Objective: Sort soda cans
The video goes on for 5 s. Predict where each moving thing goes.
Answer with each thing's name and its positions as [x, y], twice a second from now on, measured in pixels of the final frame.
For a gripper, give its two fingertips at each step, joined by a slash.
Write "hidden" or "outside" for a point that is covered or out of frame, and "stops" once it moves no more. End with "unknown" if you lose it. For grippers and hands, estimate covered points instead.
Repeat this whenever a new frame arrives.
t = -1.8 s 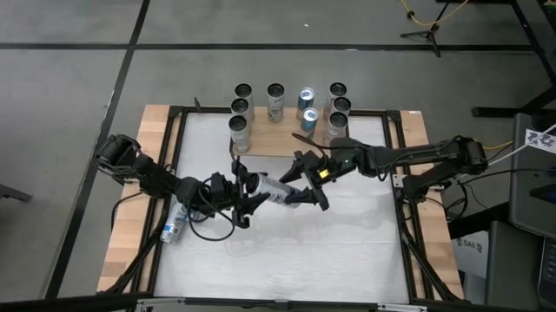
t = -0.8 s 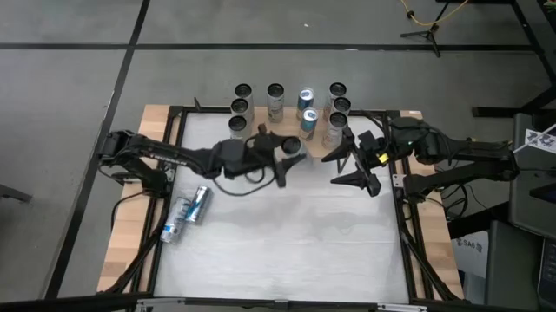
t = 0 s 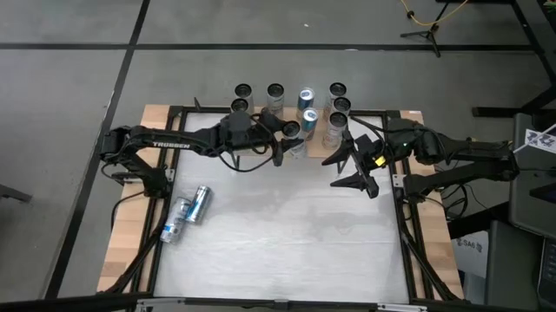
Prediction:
robot's left gripper: [298, 126]/[302, 138] [293, 126]/[299, 138] [290, 121]/[297, 134] [288, 120]/[296, 133] [288, 120]/[296, 133] [287, 119]/[296, 134] [288, 116]/[298, 132] [290, 106]/[301, 122] [285, 101]/[295, 121] [267, 115]/[274, 138] [267, 131]/[272, 153]
robot's right gripper: [330, 184]/[322, 165] [326, 186]/[319, 167] [315, 190]/[309, 172] [315, 190]/[309, 172] [315, 190]/[309, 172] [315, 190]/[309, 172] [315, 190]/[309, 172] [315, 190]/[309, 172] [315, 189]/[309, 172] [307, 165]/[305, 143] [290, 137]/[290, 116]

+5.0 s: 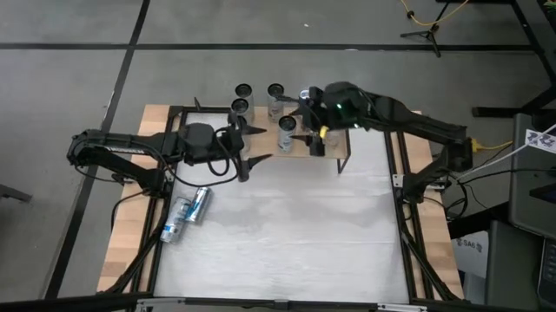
robot's left gripper: [267, 131]/[272, 153] [263, 139]/[268, 160] [263, 141]/[268, 162] stops
robot's right gripper: [290, 137]/[290, 116] [289, 129]/[288, 110] [285, 130]/[284, 112] [284, 127]/[284, 109] [287, 130]/[286, 112] [288, 134]/[287, 116] [286, 132]/[285, 114] [286, 132]/[285, 114] [285, 133]/[284, 116] [283, 132]/[282, 114] [280, 127]/[280, 109]

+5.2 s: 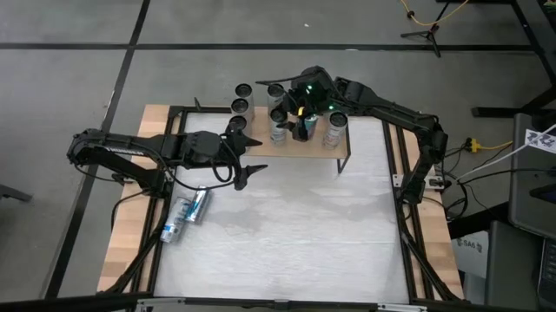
robot's left gripper: [263, 144]/[268, 165] [263, 144]/[268, 165] [263, 144]/[268, 165] [263, 144]/[268, 165] [263, 144]/[268, 165] [263, 144]/[268, 165] [263, 144]/[268, 165] [263, 144]/[268, 165] [263, 144]/[268, 165] [263, 152]/[267, 173] [238, 183]/[244, 199]
robot's right gripper: [278, 126]/[278, 109] [276, 121]/[277, 103] [276, 121]/[277, 104] [276, 121]/[277, 103] [276, 120]/[277, 103] [275, 120]/[277, 103] [276, 119]/[278, 101] [276, 121]/[278, 100] [279, 114]/[282, 93] [302, 119]/[302, 97] [320, 153]/[314, 128]

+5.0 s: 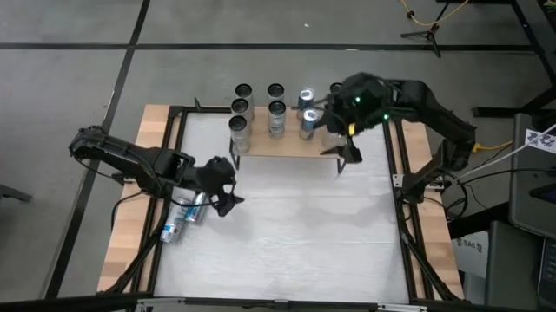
small blue soda can: [199, 205] [199, 205] [199, 205] [199, 205] [199, 205] [201, 206] [206, 211] [216, 223] [216, 235] [213, 244] [212, 250]
robot's left gripper: [238, 183]/[244, 199] [218, 193]/[229, 205] [199, 190]/[215, 199] [196, 195]/[212, 205] [193, 200]/[208, 211] [197, 201]/[212, 210] [203, 208]/[215, 214] [213, 224]/[224, 228] [221, 237]/[233, 236] [207, 250]/[220, 250] [208, 254]/[220, 256]
robot's right gripper: [320, 153]/[314, 128] [320, 184]/[313, 162] [325, 202]/[319, 181] [324, 215]/[317, 195] stops

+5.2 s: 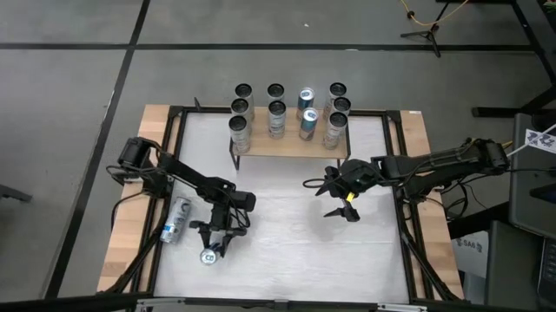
small blue soda can: [211, 252] [214, 250] [216, 247] [218, 245] [217, 245] [217, 245] [218, 245] [219, 246] [224, 247] stops
robot's left gripper: [208, 255]/[221, 257] [210, 252]/[224, 254] [210, 252]/[226, 254] [212, 252]/[227, 253] [211, 252]/[227, 253] [211, 252]/[227, 254] [212, 252]/[227, 254] [211, 251]/[230, 253] [223, 245]/[241, 247] [236, 229]/[252, 231] [249, 208]/[258, 214]

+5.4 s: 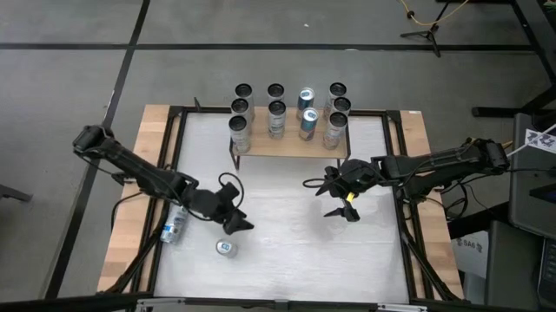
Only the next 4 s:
small blue soda can: [227, 248] [227, 248] [227, 248] [227, 248] [227, 248] [227, 248] [231, 242] [244, 220] [252, 198]
robot's left gripper: [248, 217]/[254, 226] [244, 226]/[247, 241] [227, 237]/[227, 257] [221, 235]/[221, 257] [218, 238]/[220, 259] [226, 238]/[230, 259] [236, 237]/[241, 254] [249, 216]/[256, 225] [256, 185]/[265, 193]
robot's right gripper: [324, 216]/[316, 196] [323, 215]/[317, 196] [319, 208]/[317, 189] [316, 204]/[317, 186] [313, 203]/[314, 184] [313, 203]/[314, 184] [313, 203]/[314, 184] [313, 203]/[313, 184] [307, 199]/[306, 180]

